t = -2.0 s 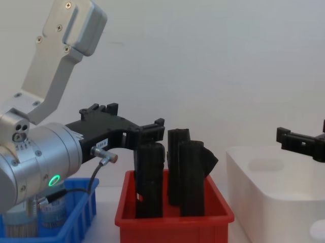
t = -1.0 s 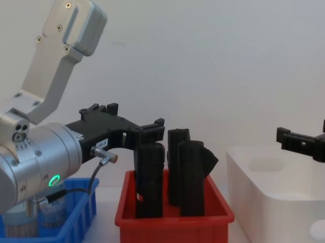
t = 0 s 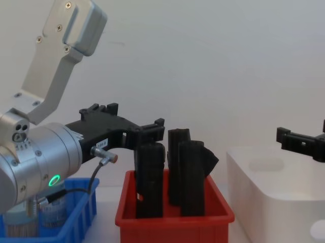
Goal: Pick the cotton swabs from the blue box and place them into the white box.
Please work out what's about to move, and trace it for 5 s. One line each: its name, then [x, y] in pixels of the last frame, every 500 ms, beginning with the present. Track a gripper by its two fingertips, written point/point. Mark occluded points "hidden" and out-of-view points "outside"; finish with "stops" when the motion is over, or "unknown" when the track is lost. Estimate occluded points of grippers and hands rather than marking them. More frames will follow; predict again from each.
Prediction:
black garbage bag roll: [192, 186] [192, 186] [192, 186] [192, 186] [192, 186] [192, 186] [192, 186] [192, 186] [192, 186] [193, 185] [193, 170]
right gripper: [279, 135]/[324, 127] [279, 135]/[324, 127] [272, 136]/[318, 128] [244, 141]/[286, 131] [220, 140]/[256, 128] [200, 146]/[235, 132] [189, 154]/[223, 140] [182, 162]/[213, 149] [179, 165]/[207, 154] [181, 166]/[203, 157] [183, 151]/[203, 143]

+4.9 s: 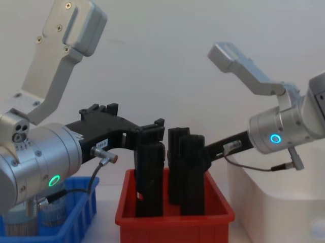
black garbage bag roll: [192, 181] [195, 129] [217, 82] [253, 65] [288, 98] [310, 164] [310, 197] [308, 209] stops
left gripper: [162, 130]/[115, 110] [162, 130]/[115, 110] [162, 130]/[115, 110] [162, 130]/[115, 110] [162, 130]/[115, 110] [162, 130]/[115, 110] [142, 121]/[94, 99] [93, 121]/[44, 98] [41, 149]/[0, 129] [33, 180]/[0, 163] [30, 200]/[0, 185]
right gripper: [182, 161]/[202, 153] [185, 111]/[208, 106] [208, 65]/[232, 61] [243, 50]/[268, 45] [277, 84]/[302, 80] [291, 127]/[322, 123] [298, 144]/[324, 139] [302, 151]/[324, 146] stops

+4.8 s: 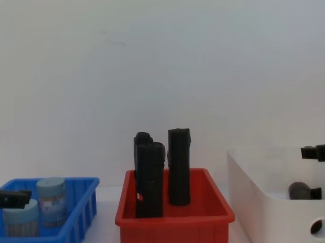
cotton swab jar with blue lid: [21, 225] [21, 225] [21, 225] [21, 225] [21, 225] [19, 224] [15, 224] [21, 200] [26, 176] [32, 152] [69, 103]
left gripper: [28, 199]/[0, 183] [33, 203]/[0, 187] [39, 206]/[1, 191] [43, 211]/[1, 196] [43, 216]/[2, 202] [41, 219]/[2, 207] [38, 219]/[2, 211] [43, 195]/[6, 186] [48, 170]/[11, 161] [53, 146]/[15, 136] [90, 95]/[51, 85]
right gripper: [303, 153]/[324, 148] [303, 153]/[324, 148] [303, 153]/[324, 148] [303, 153]/[324, 148] [303, 153]/[324, 148] [303, 153]/[324, 148] [303, 153]/[324, 148] [303, 153]/[324, 148] [302, 153]/[324, 147] [302, 152]/[324, 147] [289, 132]/[324, 123]

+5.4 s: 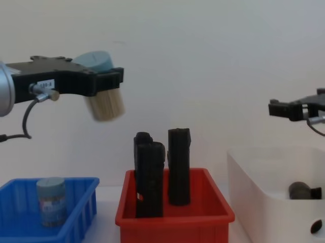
cotton swab jar with blue lid: [101, 86] [122, 86] [135, 85] [154, 82] [167, 85] [177, 90] [182, 93] [185, 96] [189, 96] [194, 96] [199, 95]
left gripper: [121, 76]/[81, 68] [143, 75]/[103, 68] [155, 74]/[117, 68] [175, 72]/[136, 66] [187, 75]/[148, 69] [197, 80]/[159, 74] [203, 84]/[165, 77] [206, 87]/[168, 79] [208, 88]/[167, 79] [210, 89]/[166, 78] [211, 89]/[165, 77]
right gripper: [271, 108]/[319, 96] [249, 96]/[295, 79] [232, 125]/[273, 98] [205, 144]/[239, 111] [187, 143]/[222, 108] [178, 135]/[213, 100] [173, 131]/[209, 98] [171, 130]/[205, 100] [175, 128]/[208, 102] [181, 127]/[212, 103] [187, 125]/[216, 104]

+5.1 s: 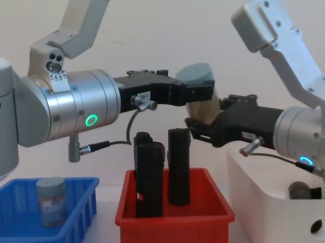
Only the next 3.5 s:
cotton swab jar with blue lid: [200, 95] [238, 94] [276, 94] [296, 93] [283, 149] hidden hidden hidden
right gripper: [188, 125]/[217, 104] [223, 123]/[253, 105] [259, 120]/[289, 107] [277, 118]/[308, 107] [257, 118]/[291, 104] [244, 119]/[283, 102] [241, 119]/[280, 102] [240, 119]/[279, 102]

